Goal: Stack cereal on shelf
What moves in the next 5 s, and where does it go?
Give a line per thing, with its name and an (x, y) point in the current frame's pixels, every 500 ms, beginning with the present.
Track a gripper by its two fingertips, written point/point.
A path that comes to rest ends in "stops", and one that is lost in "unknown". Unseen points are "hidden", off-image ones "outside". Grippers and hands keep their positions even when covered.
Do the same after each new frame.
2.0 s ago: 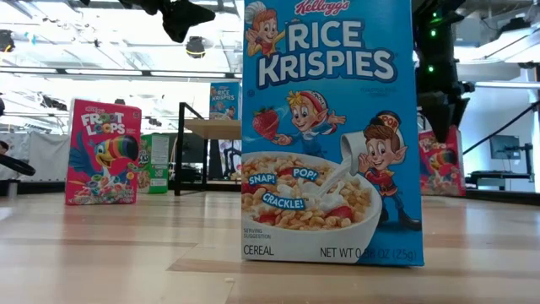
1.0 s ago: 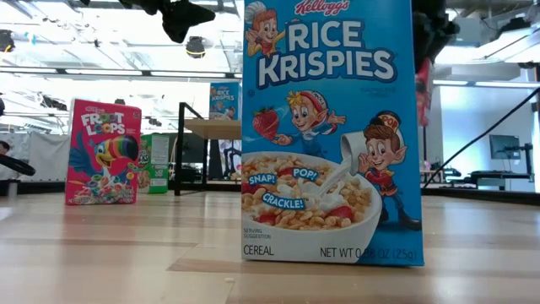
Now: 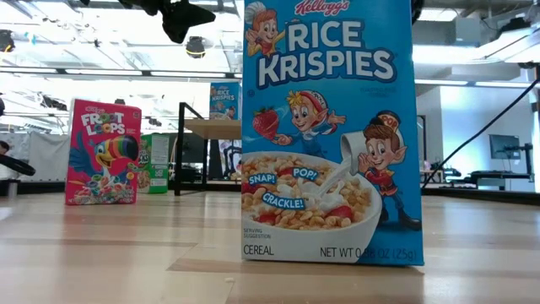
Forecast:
robot's left gripper: (215, 16)/outside (215, 16)/outside (215, 17)/outside (215, 17)/outside (215, 16)/outside (215, 16)/outside (216, 20)/outside (216, 21)/(210, 1) (216, 21)/(210, 1) (216, 23)/(209, 3) (200, 50)/(192, 32)
robot's right gripper: (383, 57)/(387, 59) (363, 71)/(362, 71) (354, 78)/(353, 79) (354, 84)/(352, 84) (354, 84)/(352, 84) (359, 86)/(359, 86) (356, 85)/(356, 85) (354, 84)/(354, 84) (354, 91)/(354, 89) stops

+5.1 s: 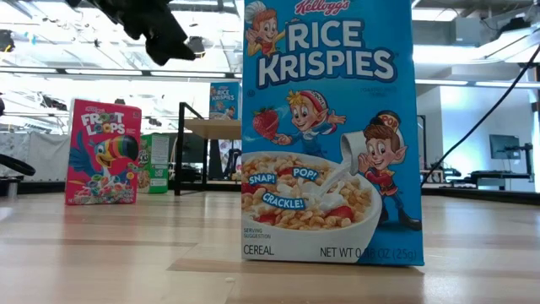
robot's left gripper: (196, 56)/(187, 38) (187, 66)/(177, 49) (187, 66)/(177, 49) (187, 66)/(177, 49) (188, 67)/(180, 51) (190, 70)/(187, 56) (199, 60)/(196, 45) (202, 56)/(200, 42) (202, 58)/(201, 44) (201, 59)/(202, 43) (201, 55)/(199, 37)
robot's right gripper: (352, 90)/(353, 88) (350, 90)/(351, 89) (352, 91)/(354, 89) (358, 70)/(363, 73) (357, 58)/(360, 65) (356, 47)/(356, 57) (355, 47)/(357, 57) (355, 47)/(357, 57) (370, 51)/(371, 61) (379, 65)/(380, 73) (393, 80)/(395, 90)

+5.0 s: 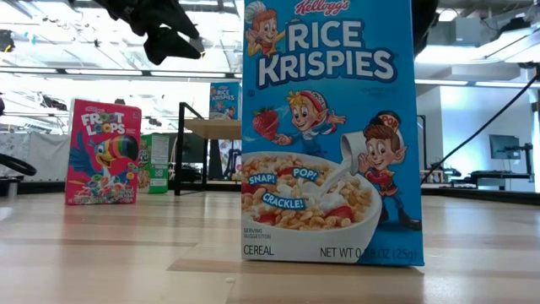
robot's left gripper: (201, 55)/(199, 37) (198, 45)/(193, 23) (197, 43)/(191, 19) (198, 43)/(193, 19) (204, 47)/(200, 33) (202, 51)/(208, 51) (198, 42)/(208, 43) (202, 42)/(212, 43) (161, 38)/(183, 45) (143, 66)/(163, 77) (164, 71)/(174, 84)
robot's right gripper: (393, 80)/(395, 90) (380, 33)/(383, 65) outside/(364, 15) outside outside (305, 27)/(302, 40) (310, 61)/(317, 70) (317, 66)/(323, 75) (327, 79)/(331, 84) (326, 77)/(336, 87) (325, 62)/(332, 76)

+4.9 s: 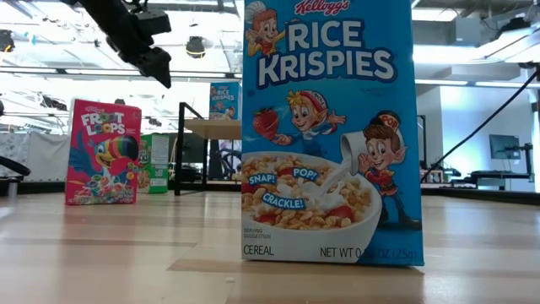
green Apple Jacks cereal box: (149, 164) (149, 164) (149, 164) (149, 164) (149, 164) (149, 164) (148, 164) (148, 164) (147, 164) (145, 151) (139, 120)
robot's left gripper: (158, 73)/(170, 85) (174, 61)/(178, 67) (172, 85)/(165, 92) (166, 98)/(152, 102) (159, 116)/(144, 120) (161, 131)/(147, 135) (160, 141)/(146, 144) (160, 141)/(147, 144) (160, 141)/(151, 143) (154, 137)/(147, 137) (152, 103)/(147, 101)
robot's right gripper: (324, 64)/(332, 78) (327, 61)/(331, 75) (327, 62)/(330, 75) (327, 61)/(331, 75) (327, 58)/(330, 73) (327, 58)/(330, 73) (333, 69)/(335, 82) stops

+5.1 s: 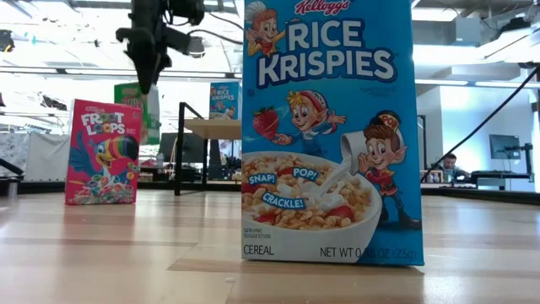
green Apple Jacks cereal box: (138, 114) (153, 72) (198, 57) (235, 65) (256, 64) (263, 62) (268, 59) (268, 59) (268, 58) hidden hidden
robot's left gripper: (152, 95)/(147, 93) (164, 52)/(161, 48) (202, 35)/(201, 31) (236, 46)/(237, 43) (259, 39)/(260, 35) (263, 34)/(264, 30) (267, 31)/(268, 26) (267, 31)/(268, 26) (268, 30)/(269, 24) (266, 33)/(268, 26) (256, 32)/(258, 32)
robot's right gripper: (333, 72)/(334, 85) (332, 66)/(332, 82) (298, 36)/(302, 55) (280, 22)/(286, 33) (273, 41)/(284, 47) (268, 49)/(279, 54) (271, 52)/(280, 58) (271, 52)/(279, 57) (272, 52)/(279, 57) (273, 54)/(280, 59) (277, 61)/(284, 67)

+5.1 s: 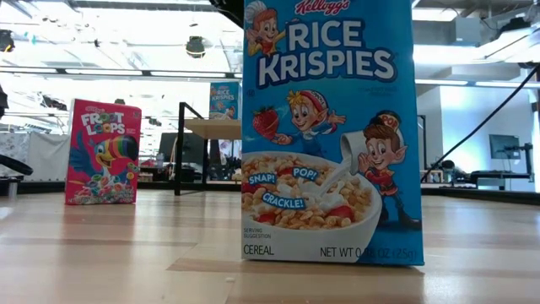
robot's left gripper: (249, 30)/(253, 32) (234, 41)/(234, 41) (243, 37)/(240, 30) (259, 22)/(257, 10) (260, 22)/(258, 10) (259, 23)/(257, 11) (257, 25)/(254, 12) (256, 26)/(253, 13) (254, 27)/(251, 14) stops
robot's right gripper: (277, 62)/(285, 69) (281, 71)/(289, 79) (310, 47)/(320, 59) (290, 57)/(301, 66) (281, 81)/(294, 87) (272, 93)/(287, 97) (272, 96)/(288, 99) (272, 100)/(290, 103) (272, 104)/(290, 105) stops

